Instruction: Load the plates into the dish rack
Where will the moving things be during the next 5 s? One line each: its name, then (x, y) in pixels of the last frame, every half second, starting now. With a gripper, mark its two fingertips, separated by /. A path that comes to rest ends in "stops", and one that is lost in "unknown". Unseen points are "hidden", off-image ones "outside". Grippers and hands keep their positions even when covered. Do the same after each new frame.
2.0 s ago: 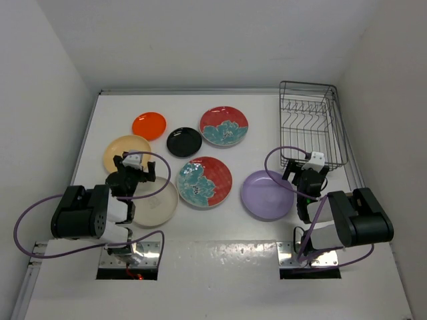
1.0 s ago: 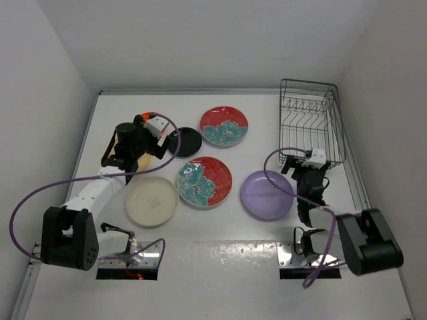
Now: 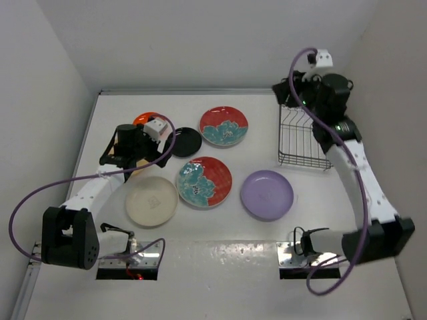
red plate with teal flower: (223, 126) (223, 126) (223, 126) (218, 120) (236, 100) (294, 85) (342, 88) (340, 99) (333, 102) (327, 106) (330, 105)
robot's left gripper: (153, 142)/(171, 154) (140, 146)/(161, 156) (142, 150)/(162, 159) (142, 150)/(162, 158) (143, 147)/(163, 156) (145, 152)/(164, 160) (145, 153)/(164, 161) (145, 152)/(164, 160) (146, 152)/(164, 161) (149, 154)/(166, 165) (150, 155)/(167, 166)
robot's right gripper: (273, 87)/(284, 86) (239, 121)/(249, 126) (241, 130)/(248, 135) (236, 129)/(236, 130) (254, 94)/(255, 94) (314, 74)/(315, 75) (365, 73)/(366, 74) (359, 82)/(360, 82) (352, 84)/(353, 83) (341, 86)/(349, 85) (319, 74)/(347, 70)

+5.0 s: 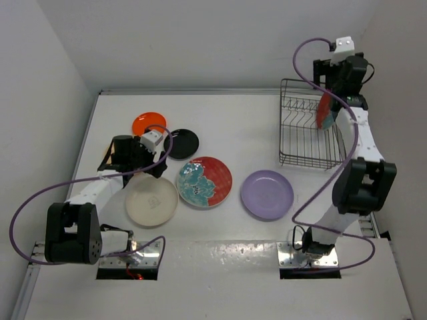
red plate with teal flower: (204, 182) (204, 182) (204, 182) (200, 185) (208, 169) (254, 116) (323, 96) (326, 95) (322, 105) stops
robot's left gripper: (150, 155)/(167, 166) (135, 149)/(152, 160) (113, 161)/(132, 164) (110, 169)/(130, 169) (116, 157)/(135, 159) (123, 144)/(141, 149) (131, 143)/(147, 148) (131, 143)/(147, 148) (130, 143)/(147, 148) (130, 143)/(147, 148) (114, 140)/(132, 141)
robot's right gripper: (319, 74)/(346, 70) (233, 143)/(243, 141) (222, 167)/(235, 166) (220, 177)/(222, 177) (224, 157)/(225, 157) (299, 77)/(300, 77) (356, 79)/(357, 79) (339, 79)/(340, 79) (334, 93)/(335, 93) (333, 92)/(334, 92) (324, 82)/(347, 80)

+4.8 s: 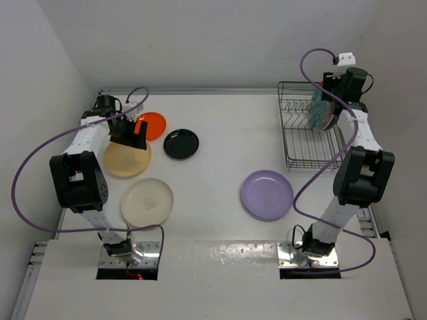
yellow plate: (127, 156) (127, 156) (128, 138) (133, 122) (187, 120) (212, 104) (277, 89) (320, 92) (316, 98) (314, 106) (314, 106)
robot's left gripper: (128, 143)/(145, 148) (94, 156)/(113, 153) (108, 158)/(108, 158) (112, 112)/(112, 112) (167, 109)/(167, 109) (157, 101)/(172, 111) (130, 121)/(145, 132) (131, 151)/(144, 160) (129, 162)/(142, 171) stops
robot's right gripper: (326, 89)/(339, 87) (320, 74)/(347, 71) (287, 92)/(310, 85) (233, 107)/(250, 96) (203, 119)/(211, 117) (220, 111)/(221, 111) (334, 67)/(336, 67) (340, 89)/(341, 89) (337, 89)/(339, 89) (326, 106)/(332, 105) (307, 105)/(332, 106)

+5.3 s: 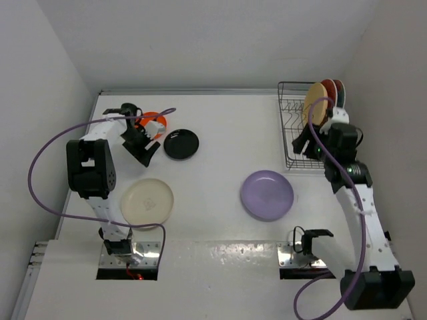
purple plate: (267, 195) (266, 194) (256, 194) (276, 131) (309, 76) (314, 89) (310, 100) (308, 106) stops
cream plate: (147, 203) (147, 203) (147, 203) (147, 203) (147, 203) (147, 203) (147, 203) (147, 203) (148, 205) (152, 188) (173, 157)
robot's left gripper: (138, 155)/(149, 166) (150, 155)/(159, 167) (148, 155)/(158, 168) (147, 154)/(157, 167) (136, 158)/(147, 170) (131, 161)/(143, 172) (130, 161)/(142, 172) (124, 170)/(136, 179) (130, 175)/(139, 183) (137, 188)/(137, 188) (161, 131)/(161, 132)
robot's right gripper: (294, 142)/(310, 146) (283, 203)/(293, 209) (280, 202)/(280, 203) (281, 121)/(281, 121) (348, 72)/(349, 72) (331, 84)/(332, 83) (321, 97)/(322, 97) (308, 112)/(320, 108) (306, 98)/(324, 93) (295, 96)/(318, 93) (220, 117)/(236, 109)

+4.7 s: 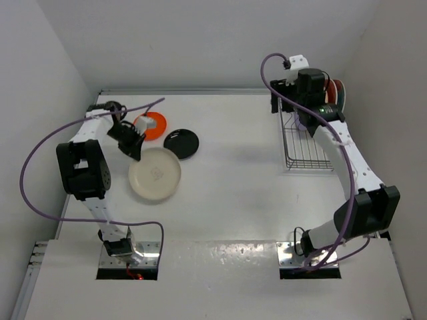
cream plate: (155, 174) (189, 143) (234, 109) (282, 90) (303, 92) (301, 101) (301, 106) stops
small black plate: (181, 144) hidden (181, 144) (181, 144) (181, 144) (181, 144) (181, 144) (185, 146) (197, 136) (198, 142) (260, 95)
robot's left gripper: (141, 160)/(141, 160) (174, 125)/(174, 125) (161, 111)/(175, 125) (128, 98)/(150, 110) (141, 126)/(160, 136) (149, 140)/(166, 148) (159, 143)/(172, 148) (173, 144)/(173, 144) (186, 124)/(186, 124) (190, 126)/(190, 127) (152, 106)/(172, 113)
robot's right gripper: (272, 101)/(293, 96) (197, 132)/(209, 126) (215, 121)/(218, 121) (315, 80)/(319, 80) (313, 86)/(317, 86) (307, 100)/(310, 99) (298, 103)/(315, 101) (293, 92)/(313, 90) (213, 137)/(227, 132) (211, 138)/(211, 138) (262, 101)/(263, 101)

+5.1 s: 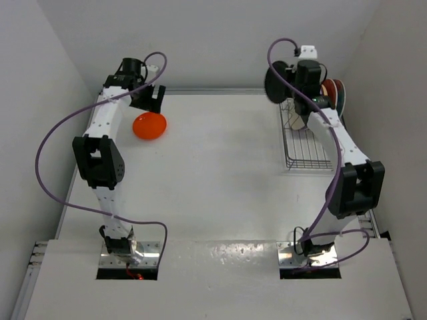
small black plate: (278, 82) (287, 94) (290, 107) (291, 111) stops
small orange plate: (149, 126) (149, 126) (149, 126) (151, 127) (157, 131) (176, 137) (201, 137) (242, 112) (290, 86) (294, 99) hidden
robot's left gripper: (139, 107)/(160, 112) (125, 124)/(146, 128) (122, 131)/(142, 134) (129, 134)/(145, 135) (142, 132)/(142, 132) (166, 122)/(166, 122) (189, 125)/(189, 125) (163, 108)/(180, 116) (144, 108)/(164, 115) stops
robot's right gripper: (289, 84)/(290, 84) (309, 88)/(310, 88) (302, 109)/(303, 109) (289, 113)/(304, 112) (295, 96)/(314, 97) (233, 121)/(247, 117) (210, 133)/(211, 133) (234, 120)/(234, 120) (308, 80)/(309, 80) (302, 97)/(303, 97) (293, 105)/(294, 105)

